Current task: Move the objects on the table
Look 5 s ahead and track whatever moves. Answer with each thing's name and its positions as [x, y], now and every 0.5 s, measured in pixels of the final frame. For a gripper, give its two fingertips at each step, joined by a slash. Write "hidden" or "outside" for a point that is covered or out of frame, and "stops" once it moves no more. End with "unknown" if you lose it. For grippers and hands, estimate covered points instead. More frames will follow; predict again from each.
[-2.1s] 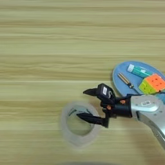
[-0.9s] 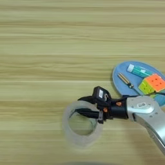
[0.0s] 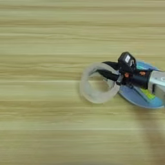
clear tape roll: [100, 83] [120, 64] [128, 62] [132, 63] [134, 65] [135, 67] stops
black robot gripper: [96, 71]/[101, 63] [118, 52]/[125, 46] [128, 52]/[135, 46] [132, 53]/[139, 48] [135, 55]/[142, 49] [134, 55]/[142, 50] [132, 56]/[144, 48] [130, 57]/[147, 46] [129, 55]/[147, 44] [128, 53]/[147, 42] [128, 51]/[146, 40]

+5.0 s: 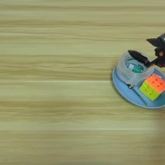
clear tape roll: [135, 68] [135, 68] [135, 68] [135, 68] [135, 67] [135, 66] [132, 64] [125, 64] [111, 71] [97, 89] [91, 104]
black robot gripper: [128, 51]/[146, 40] [127, 56]/[145, 45] [128, 59]/[145, 49] [132, 57]/[143, 50] [134, 58]/[143, 52] [134, 57]/[143, 51] [131, 54]/[140, 48] [123, 53]/[132, 47] [109, 59]/[116, 51] [91, 76]/[98, 67] [84, 91]/[89, 80]

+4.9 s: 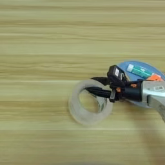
clear tape roll: [91, 102] [91, 110] [90, 117] [90, 125] stops
black robot gripper: [85, 88]/[90, 79] [83, 97]/[88, 85] [82, 106]/[86, 91] [81, 115]/[83, 97] [83, 103]/[88, 83] [84, 92]/[93, 70] [97, 74]/[109, 55] [112, 64]/[127, 47] [129, 60]/[145, 47] [136, 69]/[152, 56] [140, 76]/[156, 65]

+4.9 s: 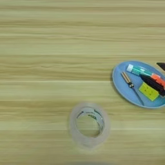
orange and yellow puzzle cube: [154, 87] [154, 87] [154, 87] [154, 87] [155, 86] [156, 84] [155, 76] [145, 68] [119, 74] [108, 80] [103, 86]
green and white glue stick: [143, 73] [143, 73] [143, 73] [143, 73] [143, 72] [142, 72] [141, 75] [139, 77] [142, 73] stops
black robot gripper: [139, 75]/[156, 63] [140, 81]/[156, 70] [140, 84]/[155, 73] [140, 84]/[156, 73] [141, 83]/[156, 73] [142, 81]/[157, 71] [142, 73]/[155, 64] [131, 66]/[142, 55] [104, 73]/[113, 61] [94, 81]/[102, 67] [89, 88]/[96, 73]

